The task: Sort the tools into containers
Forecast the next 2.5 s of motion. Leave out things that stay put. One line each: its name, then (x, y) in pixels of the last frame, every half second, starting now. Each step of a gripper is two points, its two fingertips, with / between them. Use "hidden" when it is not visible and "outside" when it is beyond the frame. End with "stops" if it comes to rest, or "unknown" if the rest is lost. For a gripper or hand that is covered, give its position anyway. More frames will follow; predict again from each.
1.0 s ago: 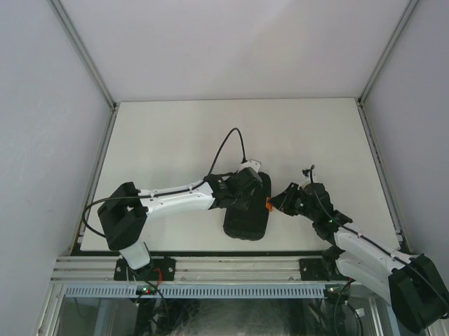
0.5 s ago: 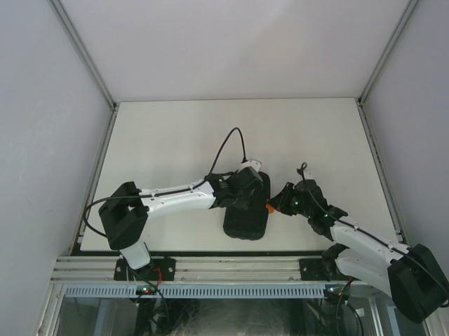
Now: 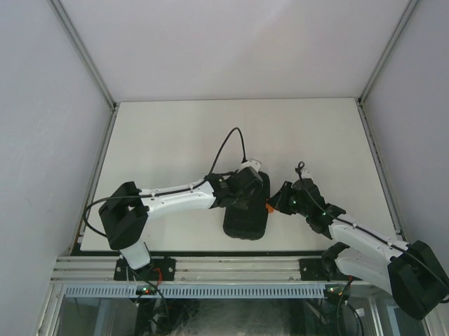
robot's left gripper: (239, 200)/(245, 202) (242, 199)/(248, 202) (244, 199)/(250, 202) (244, 199)/(250, 202) (244, 198)/(251, 201) (211, 164)/(234, 168)
robot's right gripper: (267, 202)/(270, 203) (276, 204)/(278, 205) (279, 210)/(279, 210) (276, 211)/(276, 211) (278, 210)/(279, 210) (295, 181)/(311, 182)

